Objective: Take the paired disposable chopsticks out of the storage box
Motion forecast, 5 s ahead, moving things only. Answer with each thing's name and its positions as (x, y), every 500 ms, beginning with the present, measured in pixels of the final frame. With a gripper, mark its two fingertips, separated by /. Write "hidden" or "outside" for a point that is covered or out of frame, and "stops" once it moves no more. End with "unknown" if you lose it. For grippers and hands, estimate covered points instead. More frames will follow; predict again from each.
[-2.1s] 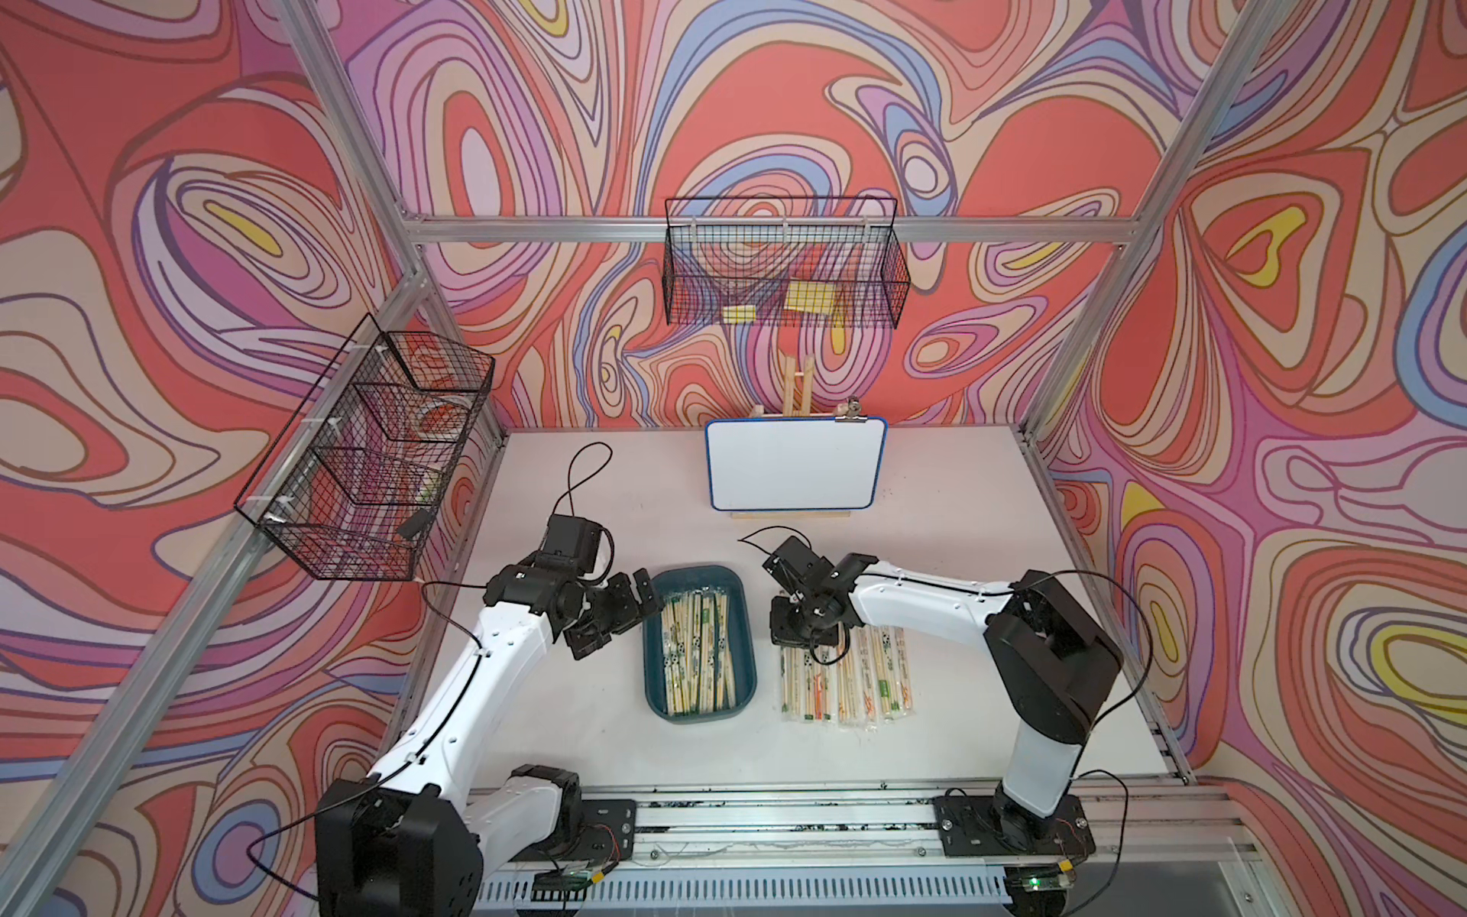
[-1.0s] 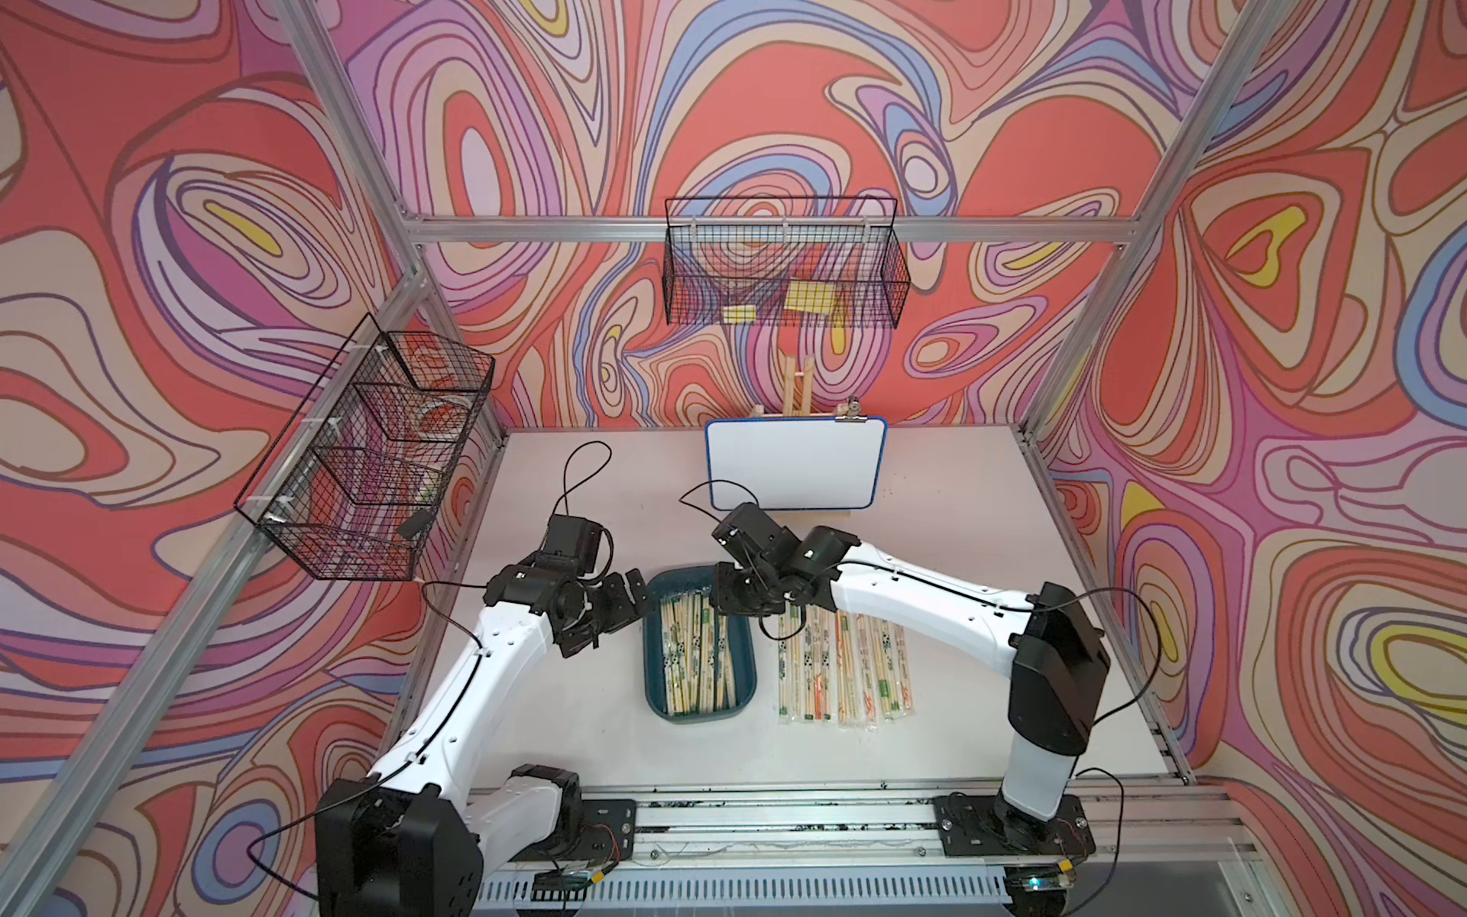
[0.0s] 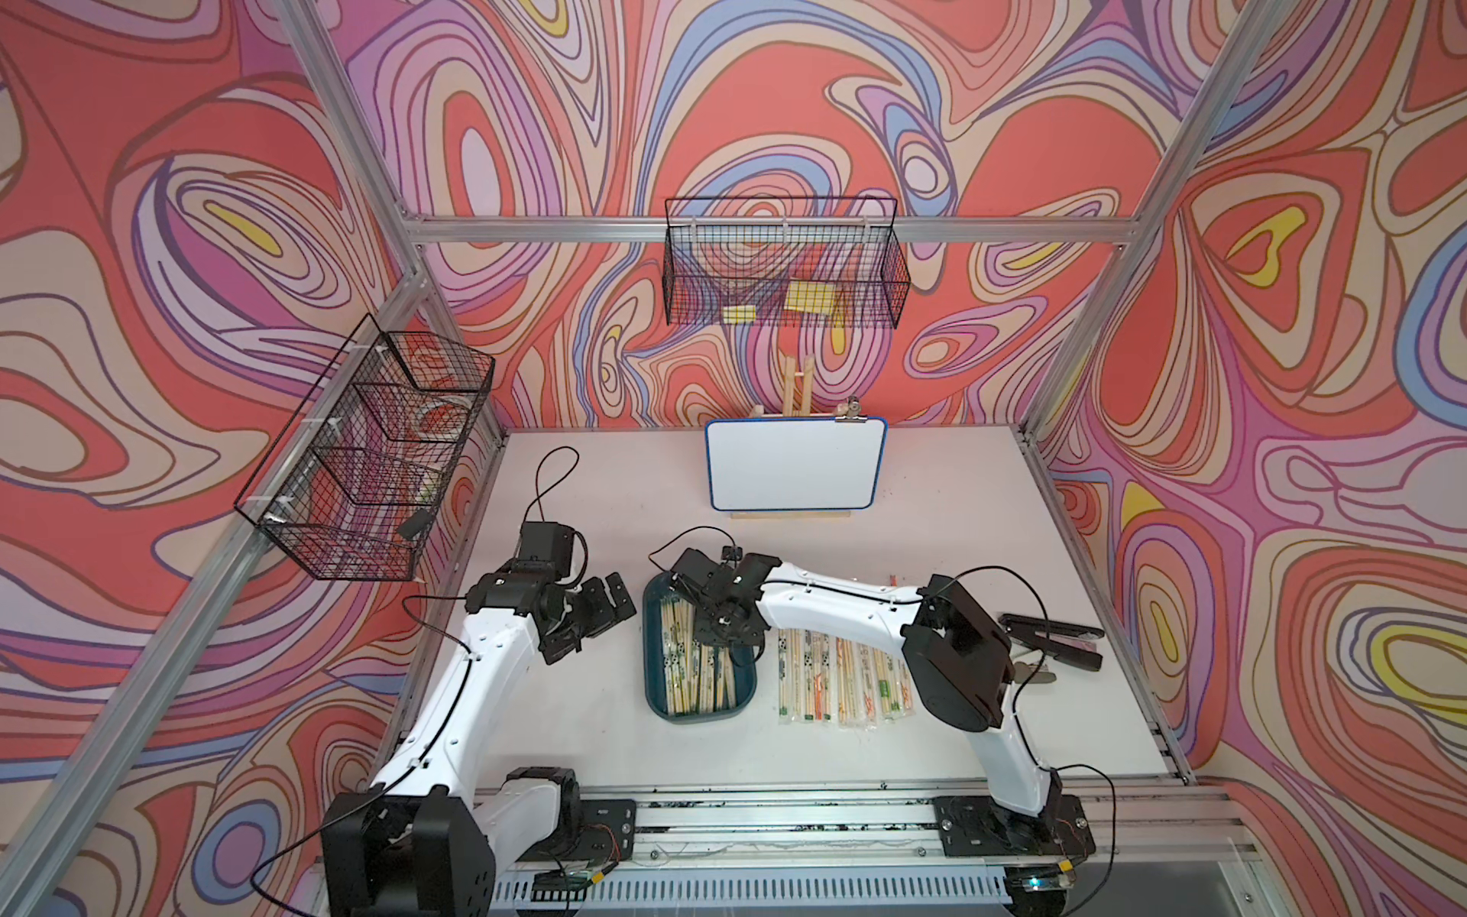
wrapped chopstick pair: (720, 651) (720, 651) (718, 651) (714, 651) (713, 651) (713, 651) (713, 651) (713, 649) (713, 643) (746, 631) (774, 638)
robot's left gripper: (579, 639)/(632, 606) (580, 639)/(633, 606) (582, 641)/(634, 608) (583, 641)/(634, 608) (583, 641)/(635, 608) (583, 641)/(635, 608) (583, 641)/(635, 608) (583, 640)/(635, 607) (585, 640)/(637, 607) (594, 638)/(644, 604) (613, 636)/(664, 605)
robot's right gripper: (714, 632)/(729, 633) (718, 638)/(731, 639) (716, 635)/(720, 636) (715, 635)/(716, 635) (711, 633)/(716, 633) (708, 634)/(717, 635) (705, 637)/(718, 638) (709, 636)/(713, 637) (709, 619)/(713, 619) (739, 584)/(743, 584) (780, 597)/(785, 597)

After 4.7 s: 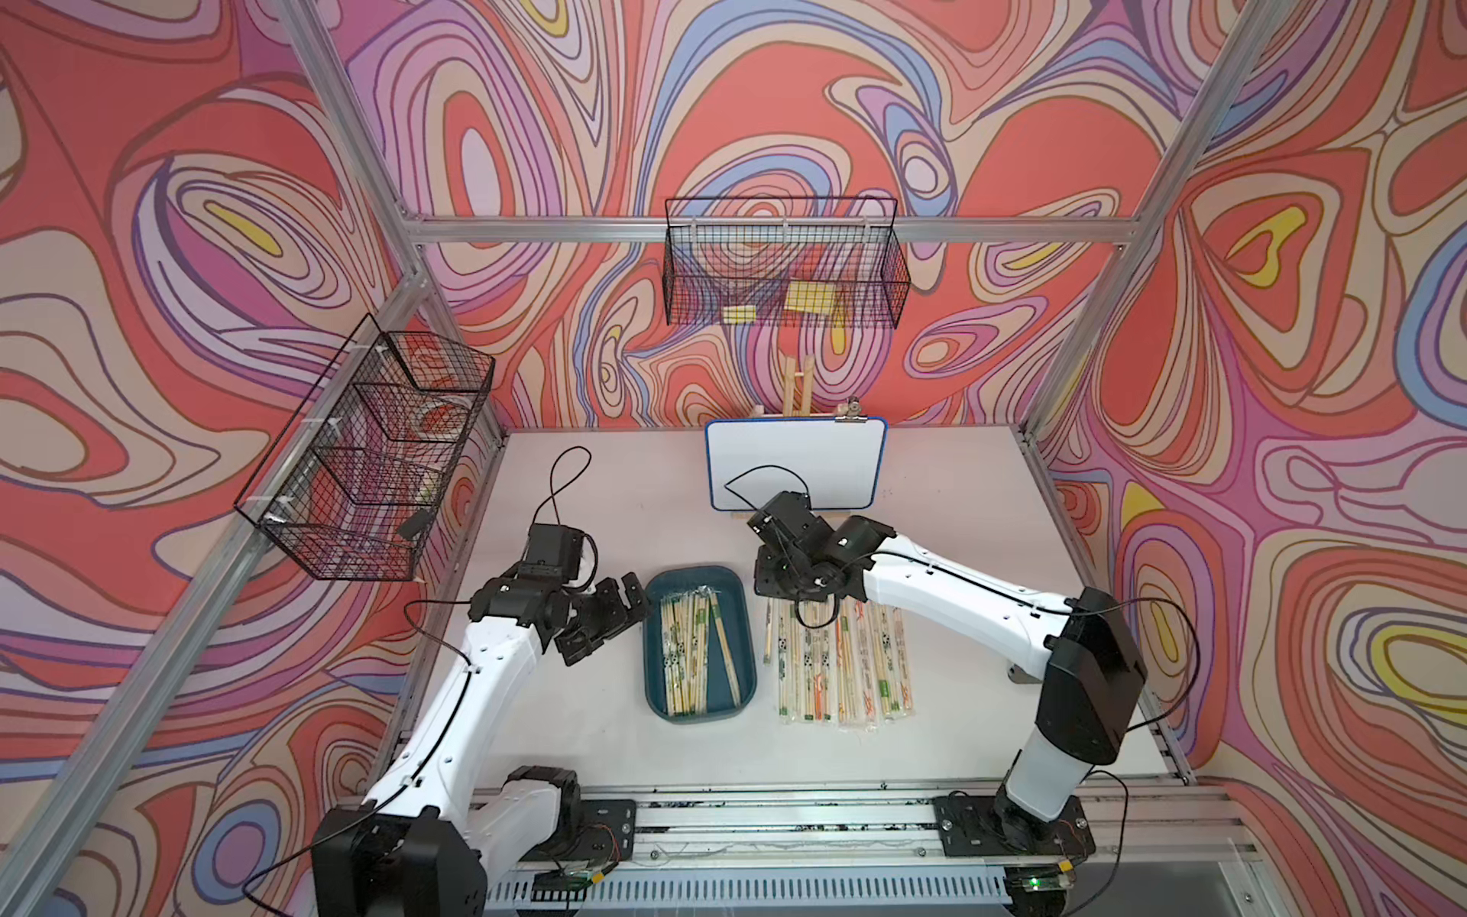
teal storage box: (699, 642) (699, 642) (699, 642) (699, 642) (687, 643) (660, 644) stops
wrapped chopstick pair: (768, 626) (777, 647) stops
wrapped chopstick pair with green print: (697, 651) (697, 651) (697, 651) (697, 651) (685, 652) (660, 653) stops
wrapped chopstick pair: (704, 649) (704, 649) (704, 649) (704, 649) (692, 650) (667, 651) stops
wrapped chopstick pair: (685, 651) (685, 651) (685, 651) (685, 651) (674, 652) (651, 653) stops
robot's left gripper: (604, 639)/(654, 606) (614, 637)/(665, 605) (614, 637)/(665, 605) (613, 637)/(665, 605) (610, 636)/(662, 605) (609, 636)/(661, 605) (622, 650)/(667, 626) (634, 643)/(659, 635) (645, 637)/(657, 634) stops
robot's right gripper: (768, 580)/(773, 581) (777, 615)/(782, 616) (771, 629)/(775, 629) (766, 631)/(781, 633) (754, 644)/(773, 645) (711, 632)/(730, 633) (739, 623)/(767, 625) (745, 604)/(800, 611) stops

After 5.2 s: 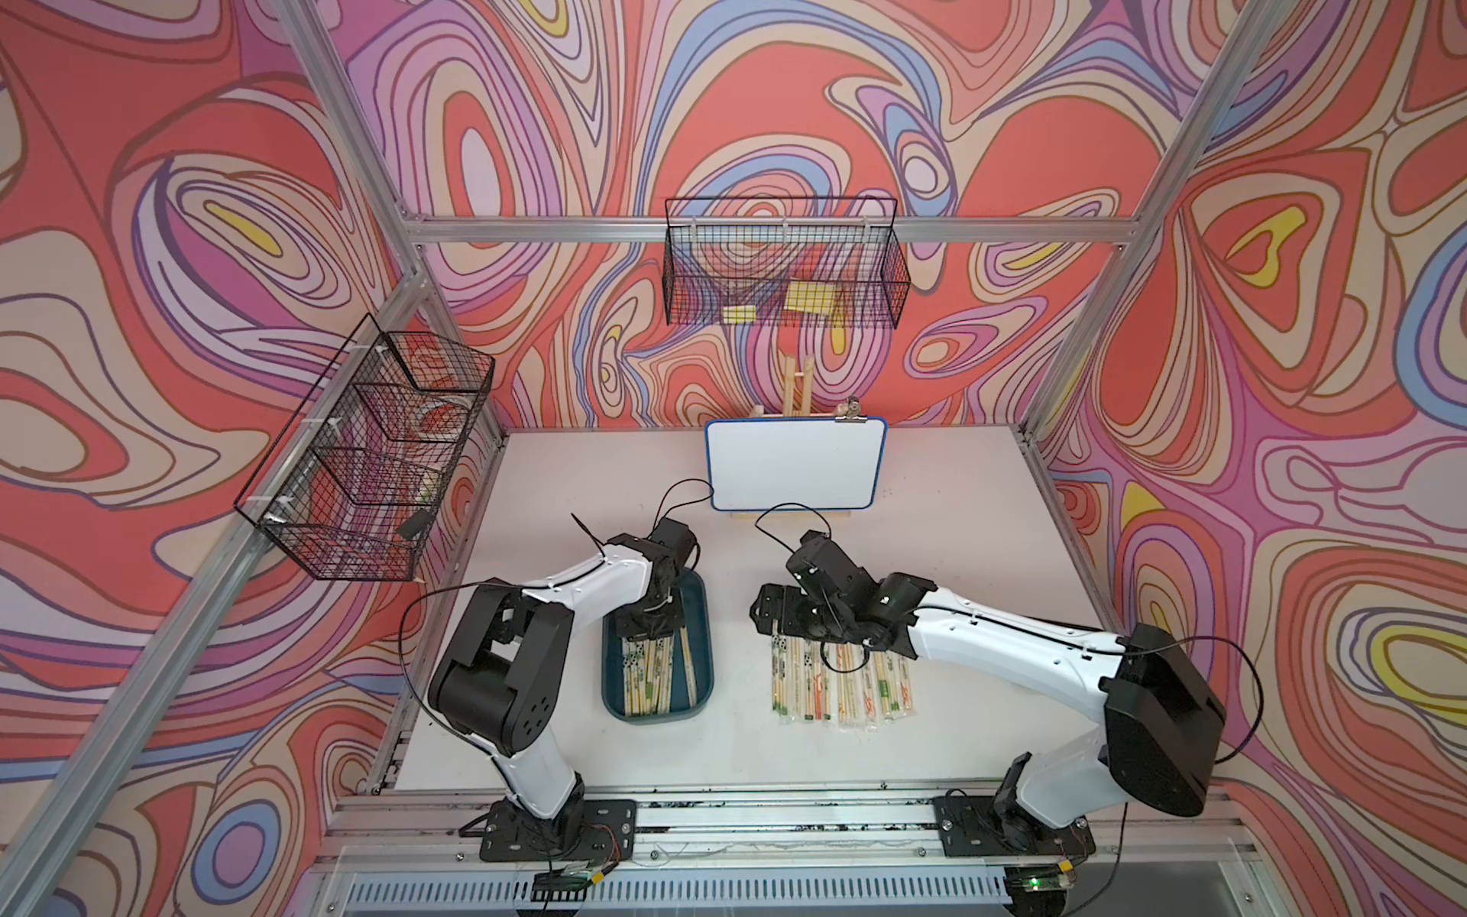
wrapped chopstick pair with green print: (658, 653) (658, 653) (658, 653) (658, 653) (658, 653) (658, 653) (664, 647) (672, 640) (743, 651) (763, 660) (761, 660)
robot's left gripper: (646, 635)/(659, 633) (649, 635)/(658, 633) (660, 630)/(668, 628) (655, 630)/(666, 628) (657, 633)/(662, 633) (656, 630)/(660, 629) (658, 593)/(661, 593) (684, 592)/(687, 592) (742, 619)/(744, 619) (762, 631)/(765, 631) (753, 628)/(781, 627)
robot's right gripper: (751, 612)/(803, 620) (752, 611)/(803, 619) (752, 610)/(804, 618) (753, 610)/(804, 618) (754, 610)/(805, 618) (754, 610)/(805, 618) (751, 612)/(802, 620) (745, 615)/(794, 623) (789, 644)/(840, 655) (804, 649)/(857, 660) (804, 651)/(857, 662)

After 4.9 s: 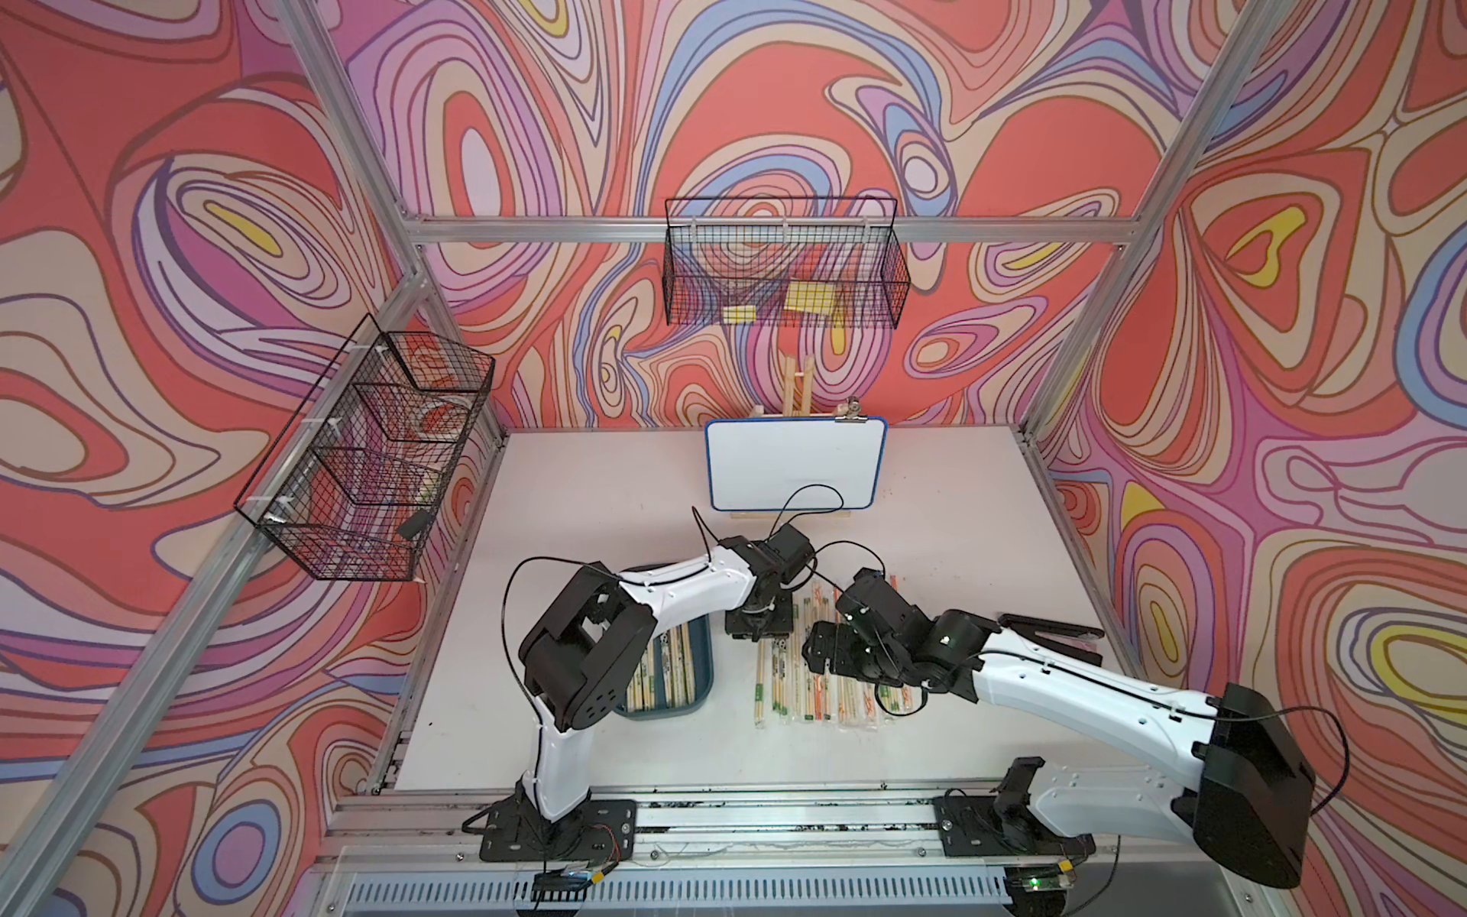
wrapped chopstick pair: (662, 646) (662, 646) (662, 646) (662, 646) (662, 646) (662, 646) (662, 646) (681, 640) (700, 634) (720, 633) (742, 641)
robot's left gripper: (754, 632)/(779, 632) (731, 592)/(771, 590) (641, 616)/(673, 609) (652, 631)/(666, 628) (656, 639)/(670, 636) (658, 644)/(671, 642) (663, 641)/(667, 640) (657, 613)/(660, 612) (676, 602)/(679, 601) (732, 617)/(735, 616) (745, 625)/(748, 625)
robot's right gripper: (804, 651)/(857, 661) (797, 649)/(849, 659) (771, 638)/(820, 647) (757, 649)/(804, 657) (757, 650)/(805, 657) (760, 650)/(808, 657) (758, 647)/(806, 654) (755, 644)/(804, 651) (757, 643)/(808, 650) (785, 648)/(839, 655) (801, 655)/(855, 658)

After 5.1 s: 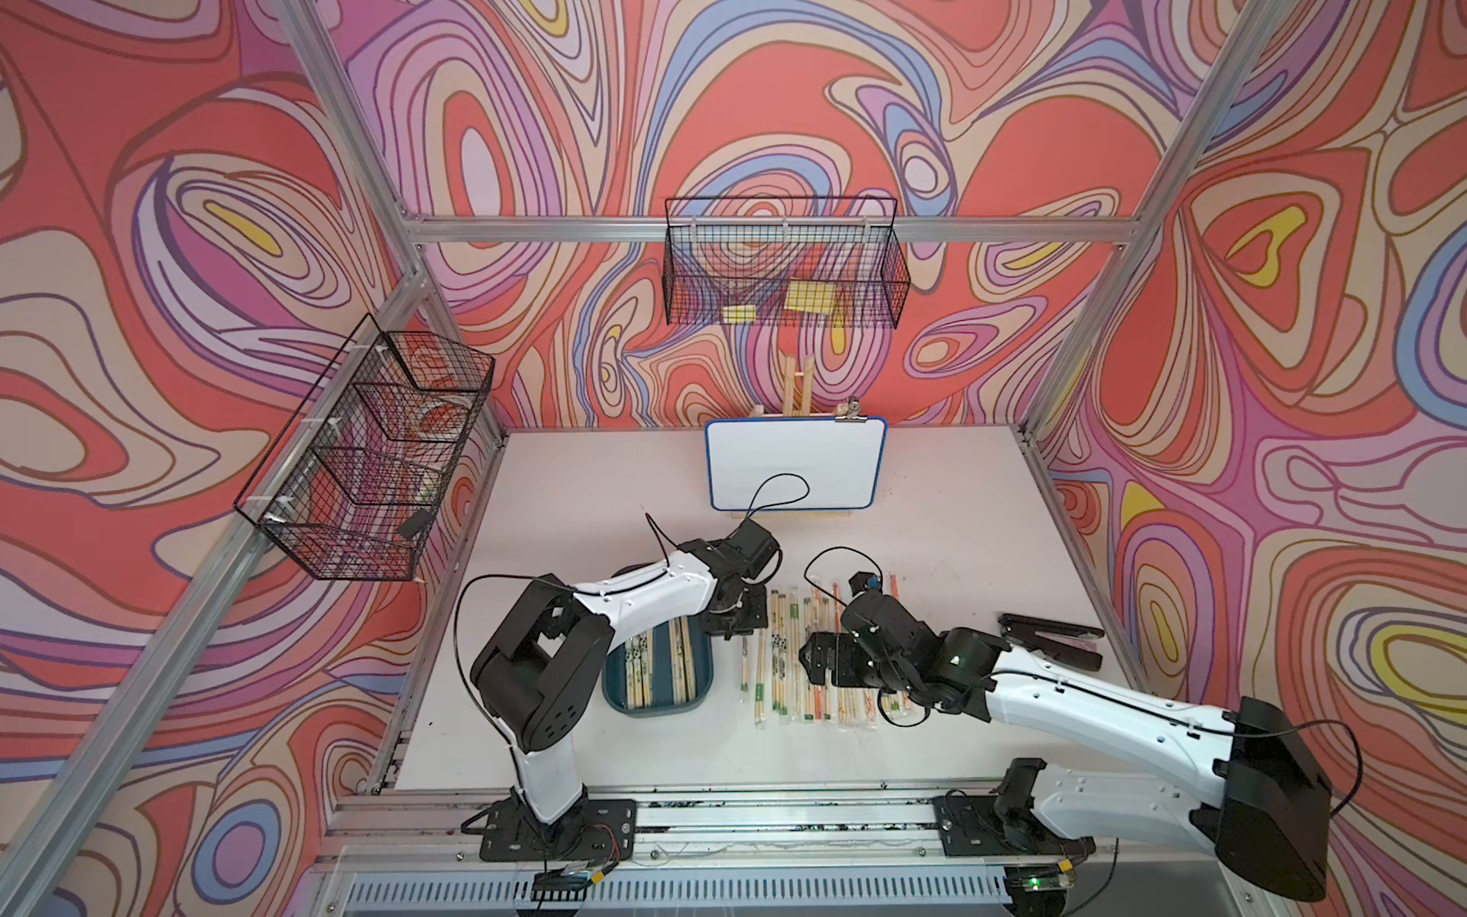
teal storage box: (658, 640) (663, 636) (661, 636) (656, 637) (656, 637) (645, 637) (638, 637) (631, 637) stops
robot's left gripper: (745, 627)/(749, 627) (753, 640)/(756, 640) (745, 640)/(766, 639) (718, 594)/(757, 590) (614, 588)/(675, 572) (594, 613)/(654, 594) (593, 630)/(651, 611) (626, 635)/(642, 630) (634, 641)/(650, 636) stops
robot's right gripper: (800, 656)/(854, 659) (789, 655)/(842, 654) (786, 655)/(837, 654) (774, 657)/(826, 657) (739, 644)/(794, 646) (703, 652)/(758, 649) (695, 653)/(750, 651) (713, 640)/(765, 641) stops

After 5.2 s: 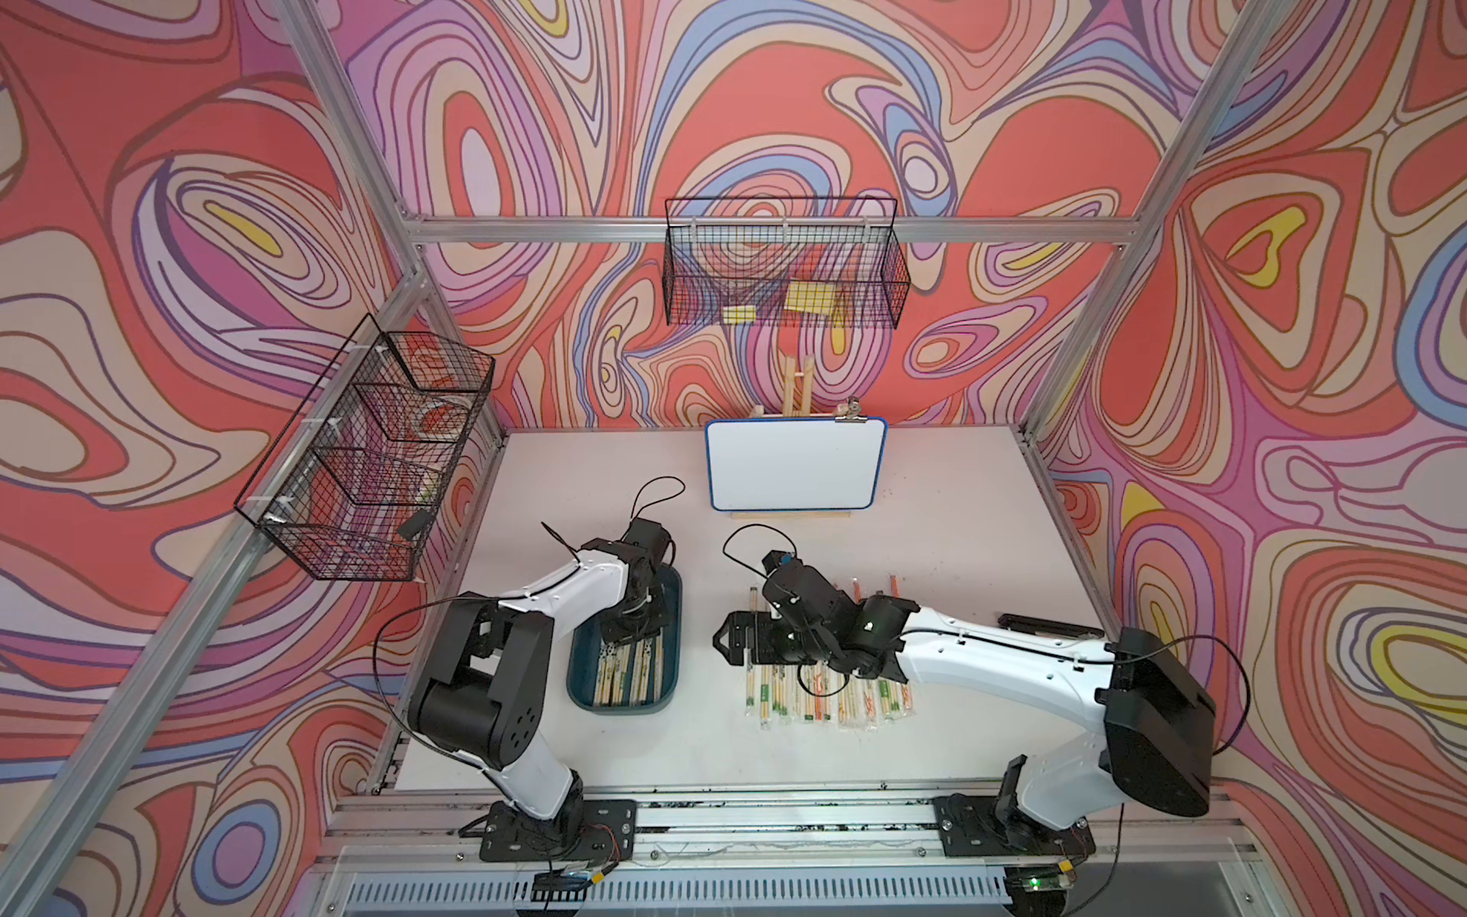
wrapped chopstick pair: (630, 646) (630, 646) (633, 645) (635, 641) (649, 638) (683, 641) (718, 644) (728, 651) stops
robot's left gripper: (636, 638)/(647, 634) (634, 635)/(647, 631) (635, 640)/(647, 636) (639, 637)/(643, 636) (635, 603)/(639, 601) (669, 602)/(674, 601) (718, 623)/(722, 623) (734, 632)/(738, 631) (731, 633)/(754, 632) (724, 595)/(762, 594) (641, 587)/(693, 577)
robot's right gripper: (714, 642)/(765, 643) (714, 641)/(765, 643) (715, 642)/(767, 643) (715, 642)/(767, 642) (712, 641)/(763, 641) (718, 648)/(768, 649) (749, 661)/(800, 663) (759, 669)/(811, 671) (761, 671)/(813, 673) (760, 671)/(811, 672) (745, 668)/(794, 671)

